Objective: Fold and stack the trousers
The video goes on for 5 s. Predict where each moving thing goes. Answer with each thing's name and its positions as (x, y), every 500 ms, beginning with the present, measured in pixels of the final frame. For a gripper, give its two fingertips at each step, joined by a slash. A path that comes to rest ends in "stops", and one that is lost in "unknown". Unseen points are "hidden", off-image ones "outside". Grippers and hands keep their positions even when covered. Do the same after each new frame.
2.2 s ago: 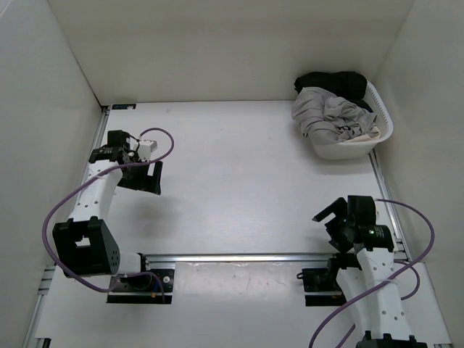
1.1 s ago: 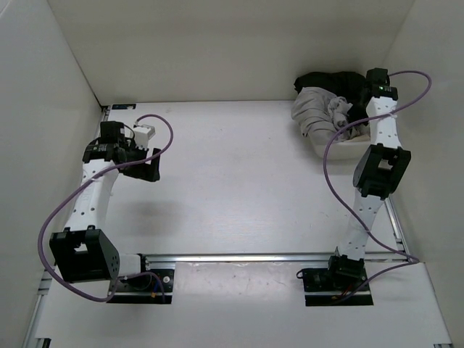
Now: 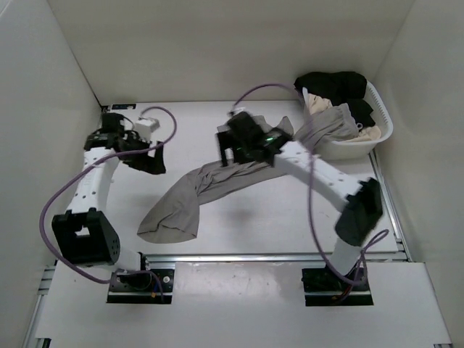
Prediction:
grey trousers: (250, 163) (254, 162) (258, 159) (252, 147) (229, 132) (224, 156) (232, 160) (228, 165) (228, 165) (224, 165) (212, 167)
robot's left gripper: (147, 164)/(166, 171) (169, 206)/(182, 221) (175, 216)/(176, 216) (151, 165)/(151, 166) (77, 152)/(77, 152) (58, 152)/(59, 152) (113, 143)/(114, 143) (109, 136)/(130, 142) (142, 158)/(160, 170) (153, 165)/(170, 179) (162, 171)/(177, 187)
robot's right gripper: (226, 158)/(250, 154) (344, 110)/(361, 122) (345, 121)/(350, 125) (350, 91)/(350, 91) (300, 48)/(300, 48) (282, 132)/(282, 132) (271, 113)/(285, 119) (297, 150)/(304, 153) (293, 172)/(308, 179) (290, 179)/(290, 179) (241, 185)/(256, 188)

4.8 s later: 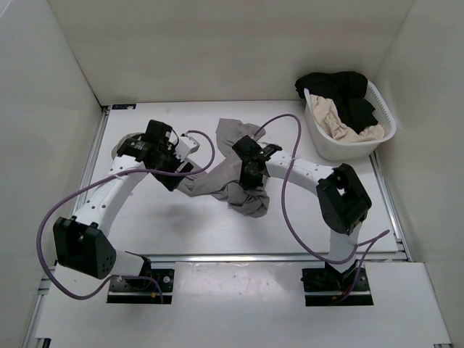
grey trousers: (212, 167) (214, 167) (214, 167) (214, 166) (216, 161) (213, 164) (202, 167) (199, 170) (201, 168) (220, 172) (238, 173)
robot's left gripper: (162, 170)/(177, 186) (163, 174)/(178, 189) (165, 178)/(179, 194) (207, 196)/(213, 218) (245, 191)/(249, 213) (233, 193)/(233, 194) (152, 151)/(152, 152) (160, 187)/(160, 188) (164, 163)/(164, 164) (166, 166)/(174, 187) (148, 192)/(157, 210)
robot's right gripper: (245, 187)/(245, 187) (272, 186)/(287, 192) (264, 184)/(273, 188) (282, 165)/(282, 165) (312, 164)/(312, 164) (322, 171)/(322, 171) (263, 165)/(263, 165) (261, 164)/(261, 164) (274, 159)/(274, 159) (299, 158)/(299, 158) (312, 176)/(312, 176)

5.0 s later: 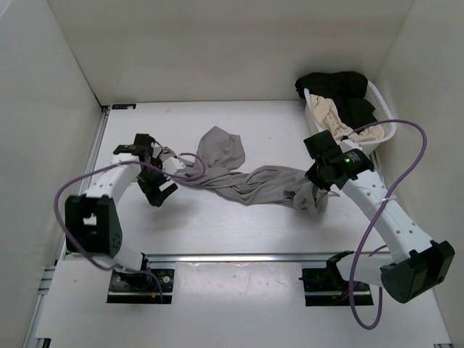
grey trousers: (238, 173) (236, 174) (228, 168) (242, 170) (244, 164) (244, 165) (248, 147) (226, 156) (228, 185) (222, 185) (231, 186)
robot's left gripper: (150, 186)/(160, 204) (166, 164)/(176, 177) (167, 137)/(167, 137) (232, 111)/(241, 130) (175, 123)/(191, 135) (197, 154)/(198, 154) (139, 123)/(139, 123) (120, 168)/(120, 168) (106, 212)/(116, 213) (79, 217)/(91, 215) (83, 217)/(97, 216)
robot's right gripper: (314, 179)/(314, 179) (312, 185)/(312, 185) (314, 192)/(314, 192) (316, 201)/(316, 201) (315, 207)/(315, 207) (314, 216)/(314, 216) (339, 118)/(339, 118) (328, 182)/(328, 182) (316, 215)/(329, 232) (310, 224)/(311, 226) (358, 202)/(358, 202)

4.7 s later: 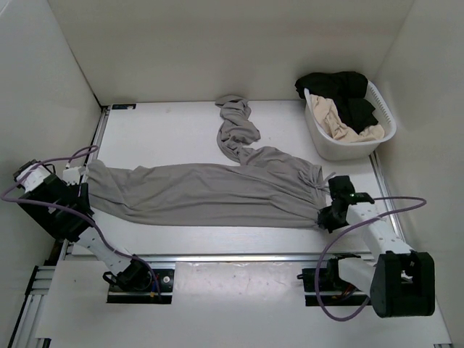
grey trousers: (223, 186) (235, 186) (240, 186) (237, 187) (234, 188) (233, 194) (233, 202) (232, 210) stops
robot's left gripper: (79, 216)/(91, 215) (97, 215)/(110, 217) (93, 206)/(108, 207) (105, 206)/(105, 206) (84, 215)/(84, 215) (79, 235)/(79, 235) (78, 239)/(78, 239) (69, 238)/(78, 240) (119, 159)/(130, 167) (207, 129)/(219, 144) (223, 116)/(234, 131)
robot's right gripper: (321, 225)/(321, 225) (356, 204)/(356, 204) (354, 207)/(354, 207) (353, 200)/(353, 200) (354, 203)/(354, 203) (350, 237)/(350, 237) (364, 243)/(364, 243) (369, 215)/(384, 240) (357, 198)/(375, 218) (342, 197)/(358, 215) (337, 199)/(354, 216)

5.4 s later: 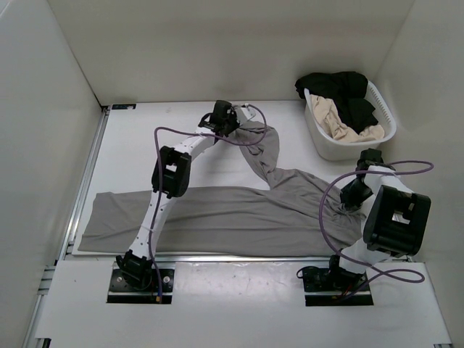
grey trousers: (232, 210) (227, 211) (223, 207) (221, 200) (216, 207) (216, 207) (216, 207) (216, 206) (217, 206) stops
robot's left gripper: (230, 125)/(230, 125) (159, 136)/(159, 137) (136, 171)/(136, 171) (138, 133)/(139, 133) (122, 189)/(136, 196) (118, 167)/(133, 169) (145, 153)/(159, 157) (142, 157)/(142, 157) (104, 148)/(112, 148) (115, 161)/(128, 161) (126, 174)/(130, 174)
robot's right gripper: (344, 205)/(345, 206) (354, 195)/(354, 195) (347, 200)/(347, 200) (346, 196)/(346, 196) (343, 194)/(352, 202) (344, 173)/(359, 186) (337, 180)/(351, 192) (345, 187)/(345, 187) (357, 175)/(357, 176) (352, 173)/(352, 173) (352, 173)/(353, 173)

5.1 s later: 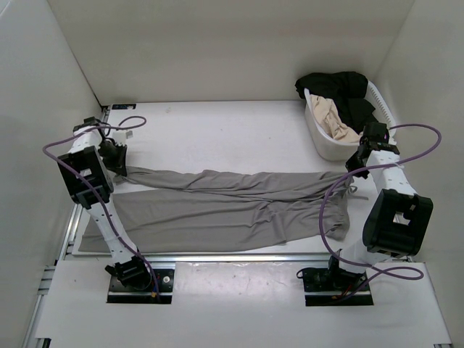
grey trousers: (218, 210) (216, 206) (213, 201) (221, 194) (225, 191) (224, 191) (226, 197) (227, 205) stops
robot's left gripper: (126, 175)/(126, 175) (112, 138)/(112, 138) (115, 191)/(115, 191) (105, 139)/(105, 139) (115, 159)/(131, 159) (133, 220)/(146, 233) (123, 222)/(137, 237) (117, 223)/(129, 239) (118, 147)/(134, 156) (134, 155)/(135, 156) (125, 155)/(125, 155)
robot's right gripper: (353, 173)/(353, 173) (361, 148)/(361, 148) (342, 200)/(342, 200) (354, 166)/(355, 167) (351, 157)/(368, 173) (338, 200)/(344, 207) (345, 230)/(345, 230) (355, 227)/(361, 247) (362, 175)/(375, 192) (345, 176)/(358, 192) (352, 193)/(352, 193)

